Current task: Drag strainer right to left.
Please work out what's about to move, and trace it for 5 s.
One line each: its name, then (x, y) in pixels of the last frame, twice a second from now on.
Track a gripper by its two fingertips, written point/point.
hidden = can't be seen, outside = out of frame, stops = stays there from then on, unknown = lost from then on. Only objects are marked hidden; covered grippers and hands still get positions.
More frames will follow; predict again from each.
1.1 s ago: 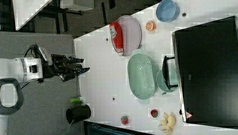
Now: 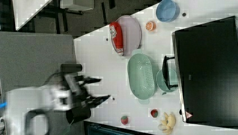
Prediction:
green oval strainer: (142, 76) (142, 76) (142, 77) (141, 77) (135, 77) (128, 78) (121, 80) (115, 81) (109, 80) (104, 79) (101, 80)
black robot gripper: (102, 80)/(111, 96) (122, 76)/(128, 92) (138, 73)/(142, 88) (140, 73)/(143, 88) (132, 73)/(135, 88) (124, 74)/(127, 87) (120, 75)/(122, 88) (115, 76)/(116, 89) (108, 74)/(109, 87) (103, 74)/(104, 86) (99, 78)/(100, 90)

